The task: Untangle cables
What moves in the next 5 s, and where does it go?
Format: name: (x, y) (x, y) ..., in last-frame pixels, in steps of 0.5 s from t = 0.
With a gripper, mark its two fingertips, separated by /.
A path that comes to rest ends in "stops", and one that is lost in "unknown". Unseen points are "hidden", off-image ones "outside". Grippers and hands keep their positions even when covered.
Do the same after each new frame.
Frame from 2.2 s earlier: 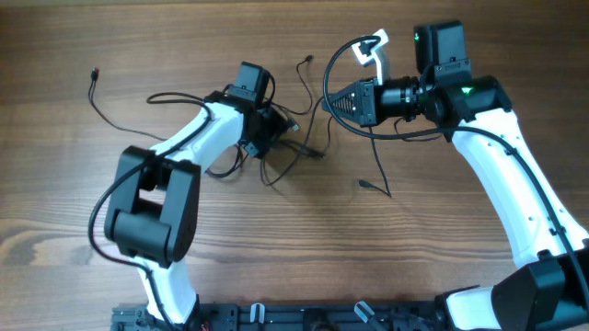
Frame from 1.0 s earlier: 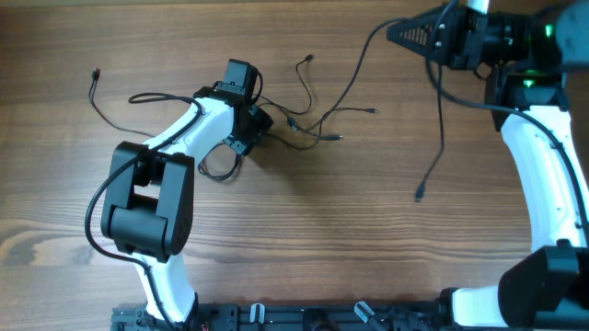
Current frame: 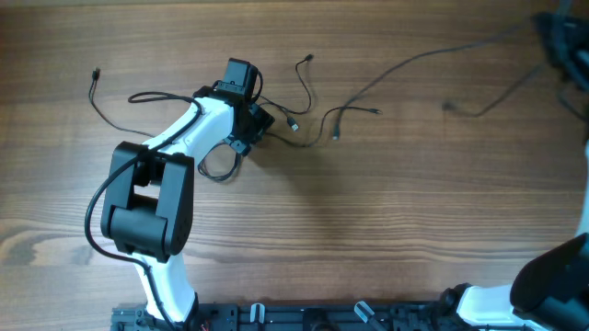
thick black cable: (465, 74) (498, 118) (534, 105) (544, 82) (528, 79) (511, 107) (511, 127) stops
robot's left gripper: (250, 145)/(265, 127) (250, 145)/(266, 126) (249, 145)/(266, 126) (249, 145)/(266, 125) (249, 143)/(266, 123) (249, 143)/(266, 123) (249, 143)/(266, 123) (244, 143)/(271, 114) (228, 112)/(260, 81) stops
robot's right gripper: (551, 17)/(551, 17) outside outside outside outside (574, 155)/(574, 156) (565, 134)/(582, 176) (510, 115)/(531, 152) (456, 94)/(483, 125) (463, 73)/(490, 103) (463, 73)/(490, 103)

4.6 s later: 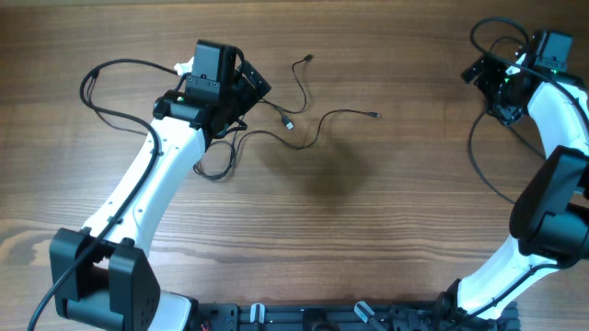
robot's left gripper: (227, 112)/(259, 81) (227, 112)/(259, 81) (202, 129)/(202, 129) (184, 180)/(194, 169) (195, 185)/(203, 175) (194, 182)/(201, 170) (194, 179)/(200, 169) (199, 182)/(205, 172) (200, 182)/(205, 172) (207, 178)/(210, 172) (205, 161)/(205, 161)
robot's right gripper: (463, 73)/(490, 103) (463, 73)/(490, 103) (454, 83)/(456, 85) (324, 100)/(334, 103) (253, 123)/(264, 123) (250, 132)/(261, 130) (254, 128)/(266, 127) (254, 128)/(266, 126) (254, 128)/(266, 126) (255, 128)/(266, 126) (248, 130)/(255, 128)

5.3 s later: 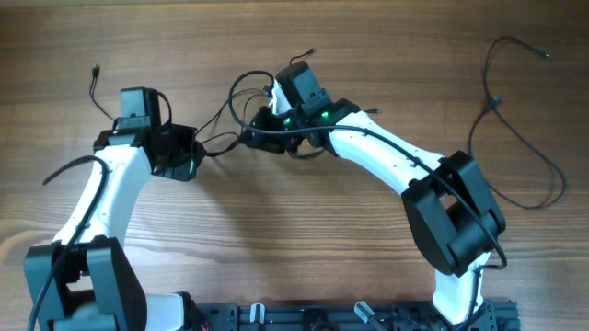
long thin black cable: (230, 134) (235, 135) (238, 136) (240, 135) (240, 133) (237, 129) (237, 128) (223, 130) (228, 138) (251, 149) (259, 152)
black USB cable: (248, 112) (252, 110) (254, 108) (255, 106) (256, 104) (258, 103) (257, 104) (253, 114) (256, 116) (265, 111) (268, 110)
robot's left gripper: (204, 153)/(204, 153) (218, 151)/(218, 151) (222, 147)/(222, 146) (215, 142)/(215, 142) (213, 142)/(213, 142) (225, 139)/(225, 138) (220, 138)/(220, 138) (181, 152)/(181, 152) (155, 165)/(155, 165) (199, 150)/(205, 130) (232, 155)/(235, 140)
robot's right gripper: (241, 142)/(247, 146) (232, 146)/(243, 158) (244, 140)/(245, 141) (250, 122)/(272, 123) (235, 160)/(247, 165) (233, 131)/(244, 139) (248, 126)/(248, 126) (263, 121)/(263, 121) (256, 63)/(257, 62) (267, 82)/(267, 82) (270, 86)/(271, 86)

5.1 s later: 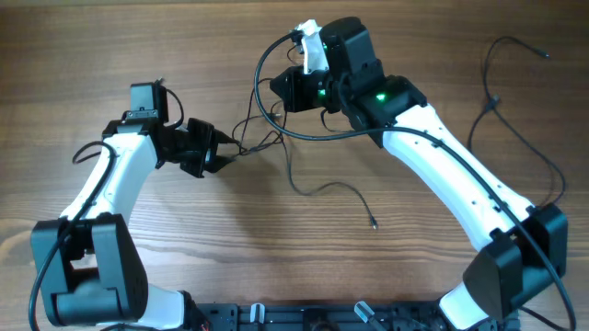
long thin black cable: (260, 152) (259, 151) (258, 150) (249, 145) (237, 140) (218, 141) (228, 141) (265, 143) (265, 143) (261, 140) (252, 131)
black USB cable: (269, 110) (269, 110) (269, 110) (264, 110) (258, 109) (251, 118) (265, 116) (304, 105) (304, 105) (300, 110) (292, 122)
robot's left gripper: (234, 157)/(237, 142) (235, 167)/(240, 148) (246, 159)/(249, 150) (235, 151)/(235, 151) (208, 140)/(208, 140) (179, 139)/(179, 139) (154, 153)/(154, 152) (166, 171)/(168, 143) (245, 163)/(263, 134) (255, 144)/(264, 127) (218, 116)/(218, 116)
robot's right gripper: (272, 86)/(273, 86) (273, 90)/(273, 90) (273, 90)/(273, 90) (278, 95)/(278, 95) (291, 99)/(291, 99) (308, 109)/(308, 109) (343, 96)/(344, 96) (328, 97)/(328, 97) stops

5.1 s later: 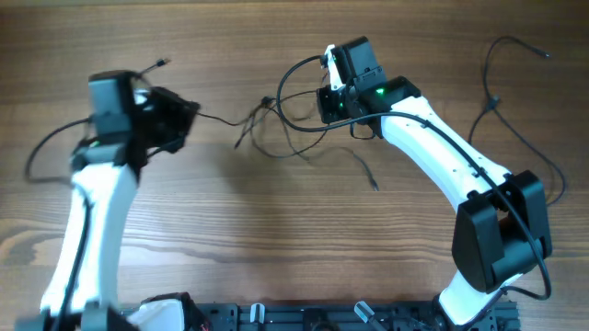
long thin black cable: (250, 129) (238, 133) (226, 136) (214, 138) (201, 151) (194, 153) (193, 153) (190, 146) (183, 141) (179, 152) (179, 152)
black USB cable: (290, 124) (294, 124) (298, 124) (301, 122) (302, 121) (302, 123) (302, 123) (292, 111) (277, 104) (278, 132) (278, 132)
robot's left gripper: (196, 105)/(196, 105) (71, 108)/(71, 108) (135, 127)/(135, 127) (164, 143)/(166, 140) (149, 159)/(171, 135) (230, 137)/(256, 124) (264, 144)/(285, 137) (265, 135)/(265, 135) (183, 34)/(184, 32) (166, 71)/(185, 54) (184, 133)/(205, 118)
robot's right gripper: (327, 100)/(327, 100) (342, 88)/(342, 88) (334, 110)/(335, 110) (334, 110)/(334, 110) (334, 110)/(334, 110) (325, 119)/(326, 119) (326, 121)/(328, 121) (321, 121)/(331, 122) stops

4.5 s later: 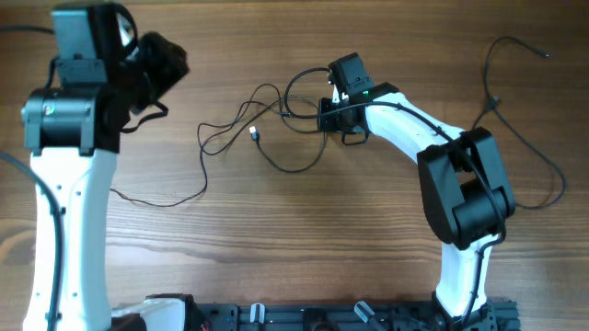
long thin black cable: (179, 152) (179, 152) (177, 149) (153, 142) (139, 141) (141, 146) (144, 150) (148, 154) (155, 156) (161, 158) (155, 164)
black USB cable: (278, 132) (278, 132) (278, 130) (234, 104) (210, 95) (219, 104) (226, 110) (233, 116) (260, 120) (283, 123) (262, 127)
robot's left gripper: (166, 71)/(185, 54) (184, 133)/(205, 118) (212, 158)/(218, 154) (184, 48)/(184, 48) (170, 38)/(170, 38) (173, 44)/(173, 44) (180, 52)/(180, 52) (188, 75)/(188, 75) (261, 140)/(261, 140) (247, 192)/(248, 191) (217, 182)/(220, 181)
robot's right gripper: (319, 121)/(332, 122) (319, 121)/(332, 122) (320, 120)/(330, 121) (321, 115)/(323, 115) (313, 113)/(325, 114) (279, 117)/(296, 117) (232, 113)/(236, 105) (233, 109)/(249, 110) (280, 107)/(297, 111) (267, 104)/(285, 106) (236, 133)/(253, 130)

